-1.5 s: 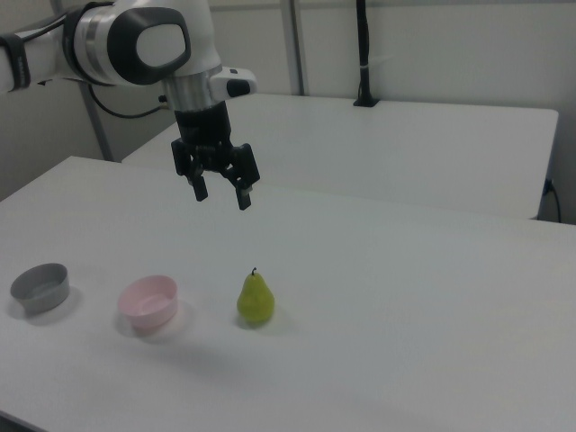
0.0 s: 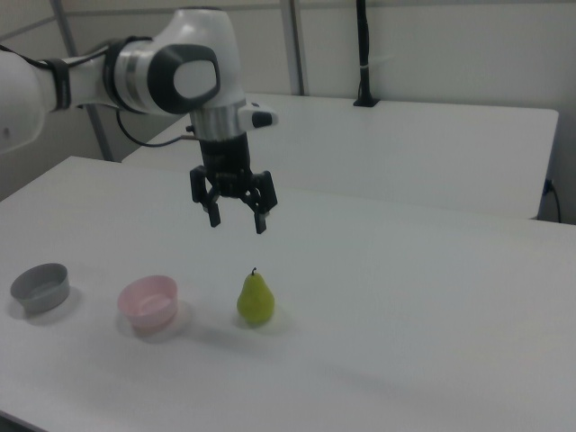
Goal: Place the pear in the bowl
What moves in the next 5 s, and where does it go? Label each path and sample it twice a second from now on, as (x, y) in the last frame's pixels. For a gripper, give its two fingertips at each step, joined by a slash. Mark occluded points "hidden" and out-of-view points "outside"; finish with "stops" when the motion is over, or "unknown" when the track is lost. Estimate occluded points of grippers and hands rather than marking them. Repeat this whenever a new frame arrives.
green pear: (256, 299) (256, 299) (256, 299) (256, 294) (256, 286) (247, 267) (225, 234) (188, 217) (149, 216) (140, 241) (150, 255)
gripper: (261, 231)/(219, 225) (264, 263)/(223, 258) (267, 289)/(226, 286) (275, 306)/(234, 304) (271, 307)/(240, 306) (266, 268)/(235, 268) (250, 235)/(218, 235) (202, 225)/(169, 226) (164, 225)/(131, 226) (158, 250)/(125, 251) (159, 277)/(127, 278)

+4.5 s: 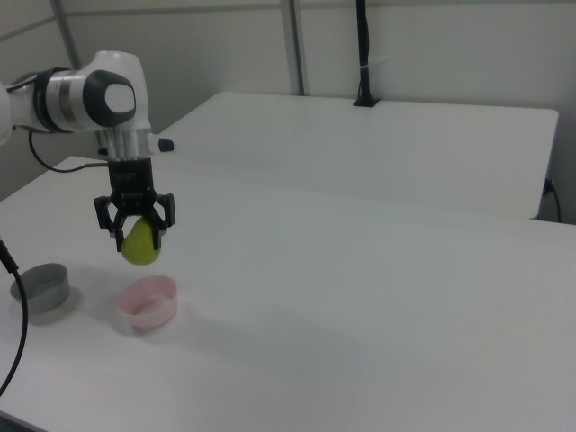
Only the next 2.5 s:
green pear: (140, 241) (150, 255) (159, 269) (168, 283) stops
pink bowl: (148, 301) (153, 298) (157, 295) (161, 292) stops
gripper: (158, 250)/(125, 251) (159, 277)/(127, 278) (161, 291)/(129, 292) (166, 287)/(124, 288) (165, 267)/(122, 269) (179, 213)/(135, 214)

